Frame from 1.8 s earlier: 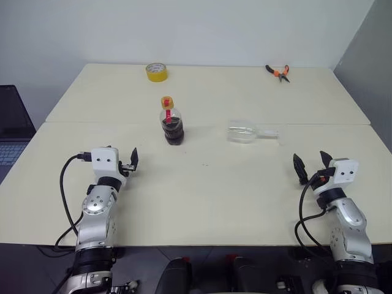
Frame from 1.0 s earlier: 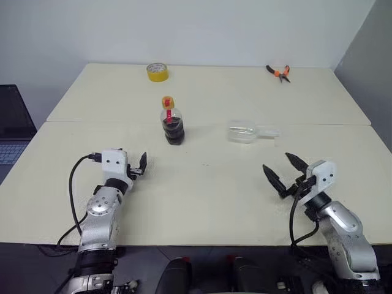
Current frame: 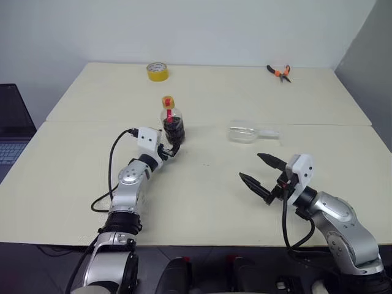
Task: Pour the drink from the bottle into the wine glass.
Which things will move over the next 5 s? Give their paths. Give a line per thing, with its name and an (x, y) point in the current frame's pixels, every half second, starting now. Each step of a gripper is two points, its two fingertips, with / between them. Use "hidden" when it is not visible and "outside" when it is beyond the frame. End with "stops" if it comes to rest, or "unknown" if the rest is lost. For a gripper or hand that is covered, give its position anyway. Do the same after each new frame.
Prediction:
plastic bottle of dark drink: (172, 124) (172, 124) (173, 123) (193, 139) (212, 156) (229, 171) (229, 171) (230, 171) (231, 173) (231, 170) (231, 165)
yellow bottle cap: (167, 102) (169, 101) (170, 101) (193, 121) (217, 140) (238, 154) (237, 155) (239, 155) (242, 158) (241, 155) (240, 149)
left gripper: (160, 130)/(182, 137) (163, 124)/(184, 129) (165, 119)/(188, 123) (186, 135)/(206, 142) (206, 151)/(224, 162) (224, 164)/(239, 178) (224, 164)/(239, 178) (225, 165)/(239, 179) (227, 166)/(240, 180) (226, 164)/(239, 177) (225, 159)/(238, 172)
right gripper: (239, 173)/(257, 154) (236, 170)/(254, 151) (235, 168)/(254, 149) (234, 171)/(252, 150) (232, 175)/(251, 151) (225, 156)/(247, 135) (225, 157)/(246, 139) (230, 157)/(241, 144) (238, 164)/(239, 149) (236, 166)/(246, 144) (227, 158)/(251, 139)

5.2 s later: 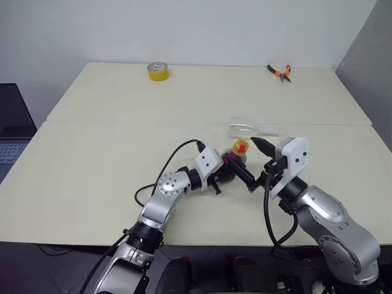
plastic bottle of dark drink: (232, 164) (230, 168) (228, 174) (228, 178) (230, 175) (232, 172) stops
yellow bottle cap: (240, 147) (239, 152) (238, 158) (239, 161) (241, 157) (242, 154) stops
left gripper: (225, 158)/(238, 171) (226, 163)/(237, 176) (227, 168)/(236, 182) (230, 171)/(238, 185) (230, 168)/(240, 182) (232, 166)/(241, 180) stops
right gripper: (225, 154)/(251, 138) (227, 156)/(246, 142) (230, 161)/(239, 148) (233, 164)/(237, 151) (235, 162)/(247, 144) (233, 155)/(254, 137) (249, 159)/(273, 142) (237, 155)/(260, 134) (235, 155)/(258, 134) (256, 160)/(279, 142) (236, 150)/(260, 128)

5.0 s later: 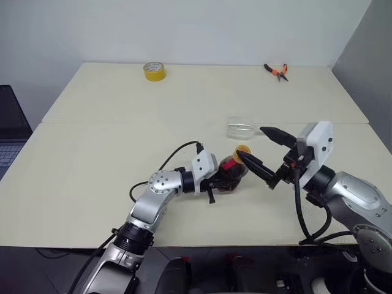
plastic bottle of dark drink: (232, 170) (233, 173) (233, 173) (233, 173) (233, 172) (235, 171) (238, 171) (240, 170) (235, 161) (192, 134) (156, 125)
yellow bottle cap: (242, 154) (244, 156) (244, 156) (244, 156) (244, 155) (260, 147) (298, 175) (296, 186) (295, 187) hidden hidden
left gripper: (232, 165)/(241, 179) (233, 167)/(242, 181) (233, 167)/(242, 181) (233, 167)/(242, 181) (232, 167)/(241, 180) (234, 167)/(243, 180) (238, 167)/(247, 181) (239, 166)/(249, 180) (232, 156)/(242, 170) (186, 133)/(199, 140) (149, 126)/(164, 129)
right gripper: (236, 150)/(260, 128) (241, 156)/(263, 133) (239, 167)/(262, 144) (230, 160)/(250, 140) (234, 154)/(243, 145) (250, 144)/(259, 139) (288, 171)/(300, 168) (284, 183)/(298, 179) (276, 186)/(300, 178) (239, 169)/(260, 147) (213, 171)/(227, 141)

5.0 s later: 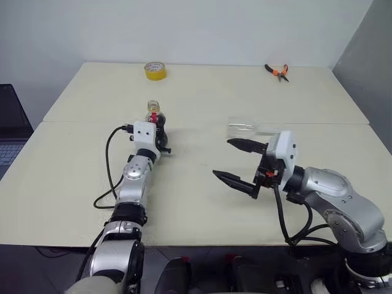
clear wine glass: (250, 129) (250, 129) (250, 129) (250, 129) (250, 129) (250, 129) (244, 128) (239, 128) (221, 128) (209, 135) (213, 136)
left gripper: (149, 126)/(164, 129) (139, 127)/(164, 128) (141, 143)/(167, 146) (177, 143)/(198, 157) (196, 142)/(213, 162) (205, 142)/(219, 164) (194, 145)/(208, 166) (182, 148)/(198, 169) (174, 156)/(187, 179) (172, 153)/(186, 176) (170, 141)/(185, 165)
right gripper: (213, 171)/(227, 141) (211, 170)/(225, 141) (214, 178)/(229, 148) (245, 165)/(261, 140) (261, 151)/(275, 128) (263, 137)/(273, 116) (253, 139)/(261, 126) (243, 140)/(250, 135) (215, 142)/(224, 142) (202, 149)/(213, 144) (196, 154)/(215, 130)

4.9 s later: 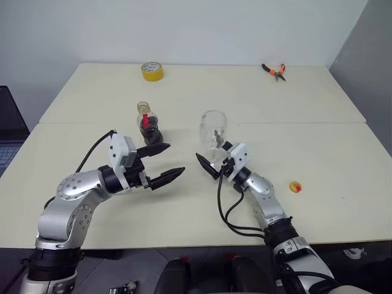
plastic bottle of dark drink: (149, 126) (149, 126) (149, 126) (149, 126) (151, 126) (153, 125) (157, 123) (174, 104) (200, 96) stops
clear wine glass: (213, 136) (214, 138) (214, 136) (214, 136) (216, 136) (217, 137) (219, 137) stops
left gripper: (171, 145)/(186, 168) (166, 129)/(183, 154) (168, 130)/(184, 155) (145, 143)/(169, 153) (131, 137)/(158, 145) (142, 126)/(168, 130) (151, 124)/(167, 127) (167, 105)/(182, 109) (193, 92)/(203, 101) (195, 88)/(200, 101) (201, 88)/(200, 100)
right gripper: (196, 153)/(215, 130) (196, 156)/(216, 132) (208, 171)/(223, 153) (233, 175)/(250, 148) (228, 180)/(243, 150) (227, 180)/(241, 150) (226, 178)/(243, 147) (227, 173)/(246, 145) (223, 152)/(246, 129) (219, 152)/(242, 130) (219, 144)/(243, 125)

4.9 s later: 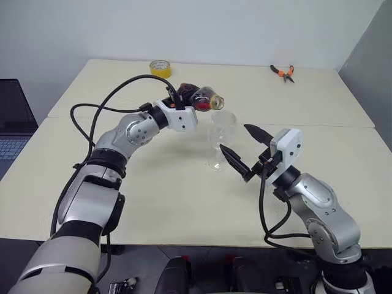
plastic bottle of dark drink: (200, 98) (201, 95) (200, 92) (199, 92) (199, 91) (198, 89) (197, 85) (197, 83) (197, 83) (201, 88) (199, 87)
left gripper: (200, 89)/(199, 101) (205, 85)/(202, 97) (206, 81)/(202, 95) (205, 81)/(200, 95) (204, 81)/(199, 94) (203, 80)/(198, 93) (201, 77)/(197, 90) (201, 74)/(196, 88) (200, 73)/(196, 88) (204, 79)/(199, 92) (196, 79)/(198, 92)

